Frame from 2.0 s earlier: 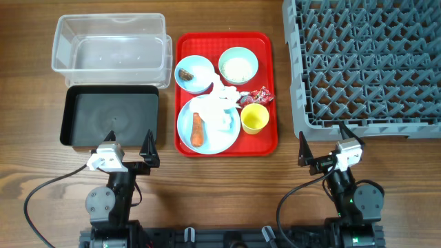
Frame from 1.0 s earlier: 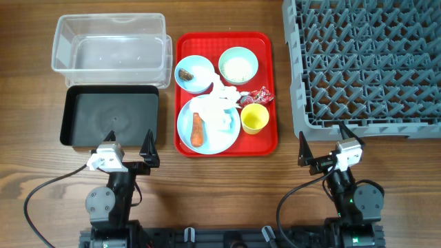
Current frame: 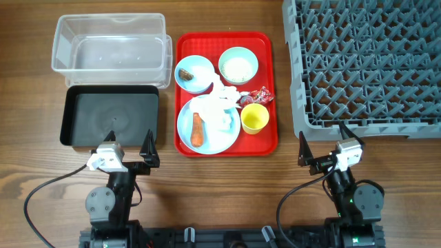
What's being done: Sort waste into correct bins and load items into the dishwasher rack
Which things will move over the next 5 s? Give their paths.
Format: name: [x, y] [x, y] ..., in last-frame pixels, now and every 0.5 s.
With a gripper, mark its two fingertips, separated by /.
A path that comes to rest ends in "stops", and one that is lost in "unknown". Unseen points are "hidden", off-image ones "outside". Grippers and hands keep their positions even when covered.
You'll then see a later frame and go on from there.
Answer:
robot's left gripper: [114, 132]/[149, 130] [114, 132]/[149, 130] [114, 132]/[149, 130] [114, 132]/[149, 130] [117, 129]/[150, 129] [104, 121]/[143, 122] [101, 91]/[140, 87] [128, 54]/[167, 50] [191, 66]/[222, 66] [229, 98]/[252, 102] [234, 105]/[253, 109]
robot's right gripper: [301, 132]/[338, 123] [301, 132]/[338, 123] [301, 132]/[338, 123] [302, 131]/[340, 122] [310, 126]/[351, 116] [323, 120]/[370, 111] [312, 54]/[359, 36] [293, 44]/[328, 25] [312, 50]/[351, 41] [332, 55]/[368, 58] [330, 57]/[365, 62]

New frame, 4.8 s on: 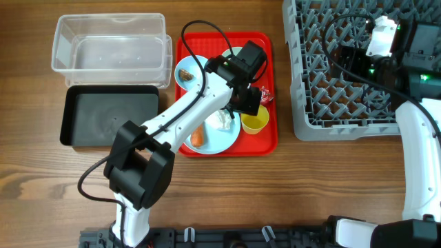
yellow cup: [254, 118] [254, 118] [254, 118] [253, 111] [249, 74] [245, 45] [246, 45] [252, 43] [271, 40] [351, 63] [377, 86]
robot's left gripper: [233, 104]/[254, 109] [239, 108]/[245, 109] [239, 111]/[244, 112] [243, 116]/[244, 116] [226, 55]/[226, 55] [236, 48]/[236, 48] [237, 49]/[237, 49] [236, 50]/[238, 49] [234, 49]/[236, 48] [209, 56]/[220, 51] [189, 67]/[203, 62]
robot's right gripper: [330, 57]/[365, 62] [330, 57]/[364, 62] [330, 57]/[364, 62] [330, 57]/[365, 62] [298, 43]/[321, 37] [256, 62]/[255, 44] [252, 60]/[249, 45] [260, 56]/[257, 41] [276, 49]/[281, 44] [363, 56]/[383, 65] [371, 91]/[395, 101]

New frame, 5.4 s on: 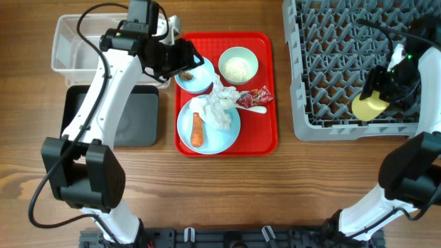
yellow cup: [369, 105] [360, 107] [358, 107] [358, 107] [358, 107] [358, 107] hidden hidden hidden hidden hidden
robot's left gripper: [188, 67]/[203, 61] [185, 68]/[206, 61] [197, 72]/[224, 71] [180, 75]/[212, 72] [156, 73]/[190, 67] [156, 73]/[190, 67] [162, 69]/[196, 64] [168, 69]/[202, 65] [170, 74]/[204, 70] [204, 95]/[236, 97] [199, 78]/[231, 80]
robot's right gripper: [362, 98]/[384, 107] [352, 96]/[385, 109] [339, 44]/[368, 54] [261, 24]/[289, 27] [242, 58]/[260, 60] [243, 62]/[261, 64] [253, 55]/[271, 58] [249, 80]/[269, 81] [244, 80]/[264, 81] [245, 75]/[266, 76] [282, 53]/[304, 58]

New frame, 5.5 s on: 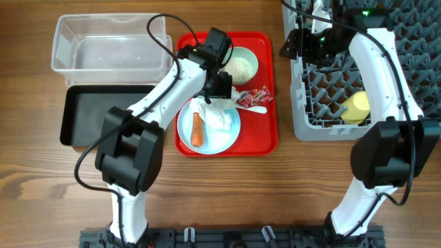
large crumpled white napkin: [212, 112] [216, 115] [211, 97] [124, 48] hidden hidden [116, 51] stops
small crumpled white napkin: [226, 90] [229, 91] [229, 92] [229, 92] [229, 92] hidden hidden hidden hidden [218, 54] hidden
robot's left gripper: [203, 92]/[226, 94] [221, 100]/[226, 101] [219, 81]/[219, 81] [125, 16]/[128, 15] [123, 39]/[153, 30] [212, 82]/[242, 91] [225, 91]/[253, 102] [228, 94]/[246, 101] [236, 98]/[236, 98] [233, 71]/[233, 72] [132, 36]/[158, 32]
robot's right gripper: [280, 53]/[302, 58] [280, 53]/[302, 58] [281, 53]/[302, 58] [281, 53]/[302, 58] [278, 54]/[307, 61] [280, 55]/[309, 62] [281, 58]/[311, 64] stops

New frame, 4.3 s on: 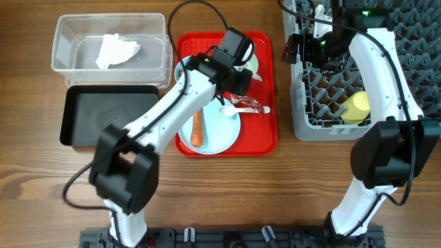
small crumpled white napkin: [247, 71] [173, 29] hidden hidden [147, 50] stops
orange carrot: [197, 124] [197, 124] [197, 124] [197, 124] [197, 124] [197, 124] [197, 124] [196, 124] [195, 125] [181, 125] [149, 127]
robot's left gripper: [240, 79]/[240, 79] [169, 39]/[171, 39] [130, 40]/[162, 34] [218, 61]/[248, 72] [234, 97]/[258, 112] [234, 103]/[253, 117] [196, 101]/[223, 102] [192, 130]/[213, 126] [204, 133]/[209, 133] [177, 120]/[183, 119] [130, 124]/[136, 121]

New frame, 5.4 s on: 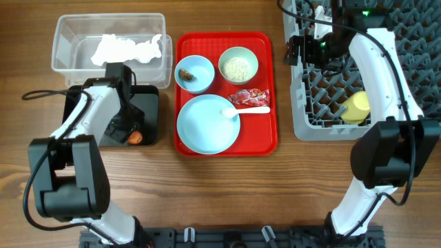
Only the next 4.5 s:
white plastic spoon: [245, 110] [245, 110] [245, 110] [245, 110] [245, 110] [245, 110] [250, 106] [270, 103] [301, 100] [313, 99]
robot's left gripper: [123, 140]/[133, 129] [122, 89]/[144, 73] [198, 102]/[225, 104] [154, 89]/[185, 75] [141, 84]/[173, 68] stops
robot's right gripper: [284, 60]/[314, 65] [284, 60]/[314, 65] [284, 60]/[314, 65] [249, 83]/[273, 78] [247, 122]/[258, 107] [244, 119]/[252, 106] [249, 116]/[250, 116] [285, 58]/[286, 58] [309, 74]/[323, 72] [275, 66]/[291, 63]

